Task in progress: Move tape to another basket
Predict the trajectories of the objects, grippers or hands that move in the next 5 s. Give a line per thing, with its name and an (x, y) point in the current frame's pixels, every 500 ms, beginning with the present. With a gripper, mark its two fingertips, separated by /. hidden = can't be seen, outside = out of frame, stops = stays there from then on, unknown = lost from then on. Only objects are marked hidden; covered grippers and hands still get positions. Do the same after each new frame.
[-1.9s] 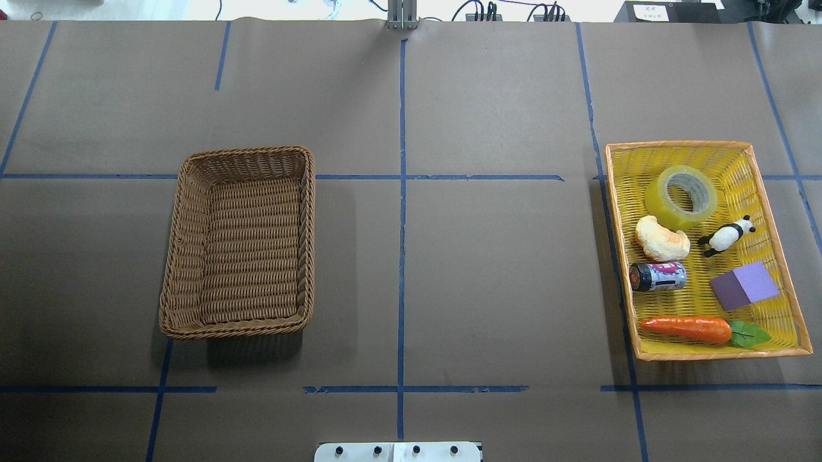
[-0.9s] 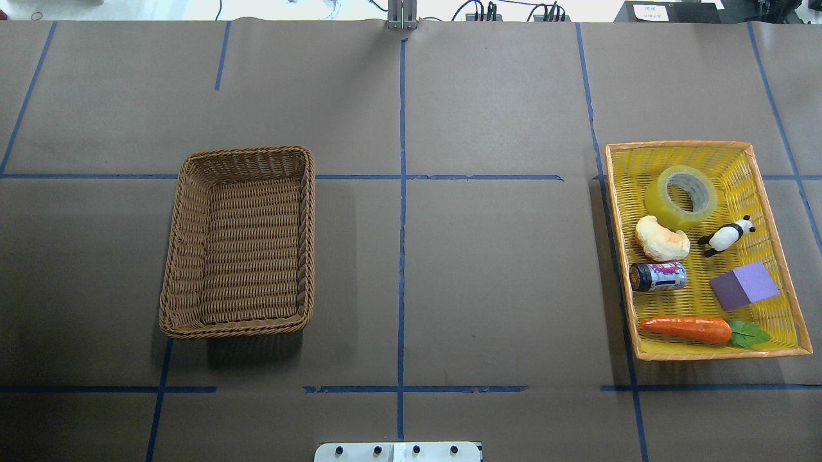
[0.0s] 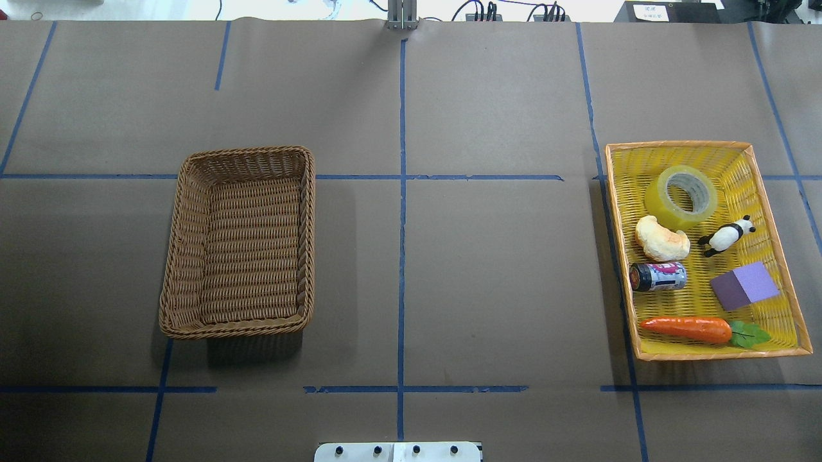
yellow tape roll: (681, 198) (681, 198) (681, 198) (681, 198) (681, 198) (681, 198) (681, 198) (682, 187) (684, 177) (683, 166) (639, 149)
robot's right gripper: outside outside (782, 171)/outside (741, 178)/(784, 174) (696, 174)/(739, 170) (677, 181)/(719, 177) (681, 188)/(723, 185) (681, 195)/(722, 191) (690, 193)/(701, 192) (698, 166)/(708, 166) (670, 138)/(680, 140)

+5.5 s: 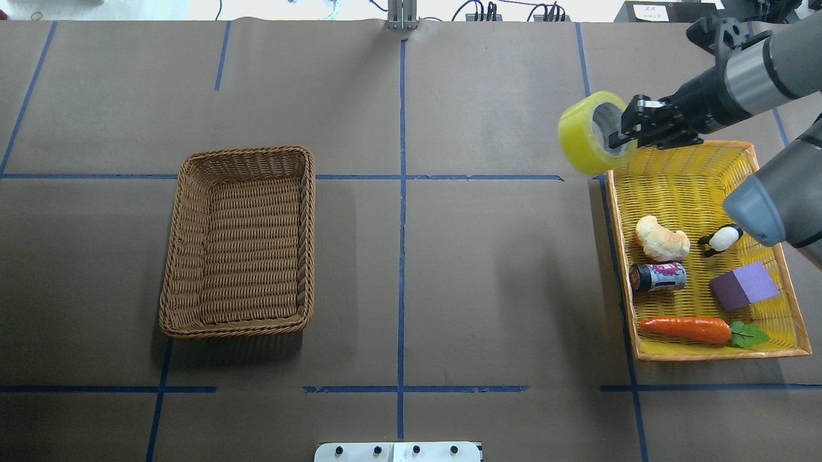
yellow tape roll: (597, 133) (559, 146) (517, 169) (460, 196) (414, 220) (398, 237) (383, 252) (379, 258) (375, 257) (369, 254) (335, 224)
robot's left gripper: outside (88, 129)/(129, 110) (184, 153)/(224, 121) (266, 188)/(296, 139) (306, 201)/(310, 131) (326, 217)/(324, 142) (353, 241)/(353, 166) (368, 252)/(369, 176) (377, 256)/(377, 180) (385, 242)/(387, 203) (385, 228)/(385, 210)
robot's right gripper: (608, 145)/(617, 149) (567, 160)/(576, 166) (525, 183)/(532, 190) (450, 225)/(456, 233) (421, 232)/(427, 240) (408, 253)/(414, 260) (393, 266)/(400, 273) (390, 273)/(397, 280) (389, 275)/(397, 282) (386, 271)/(402, 287) (389, 261)/(418, 292)

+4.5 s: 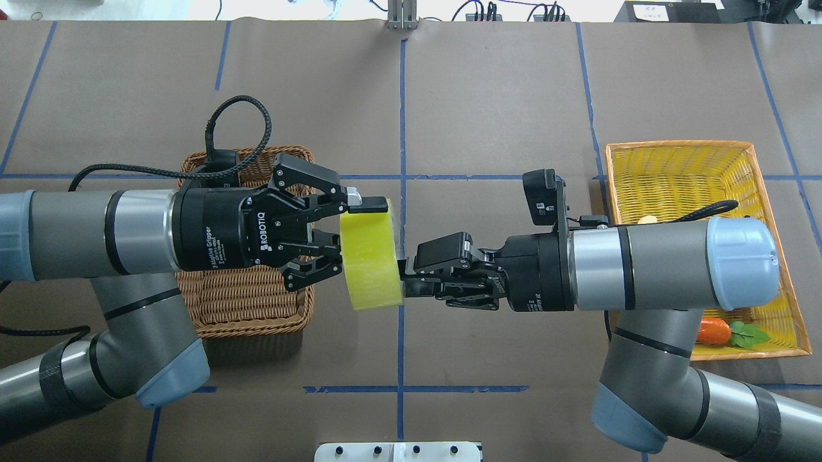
yellow tape roll: (371, 257) (338, 226) (305, 196) (271, 180) (242, 182) (225, 211) (227, 235) (243, 242) stops
robot's left gripper: (384, 244)/(386, 200) (385, 229)/(386, 211) (346, 176)/(346, 159) (291, 158)/(295, 145) (266, 165)/(274, 155) (250, 198)/(259, 193) (254, 232)/(263, 228) (247, 236)/(267, 230) (182, 217)/(231, 208) (71, 167)/(124, 169) outside
robot's right gripper: (387, 271)/(401, 286) (389, 261)/(418, 292) (401, 246)/(430, 278) (455, 179)/(490, 214) (520, 136)/(564, 156) (608, 125)/(659, 120) (641, 120)/(693, 110) (646, 119)/(698, 110) (682, 120)/(733, 110) (782, 125)/outside outside

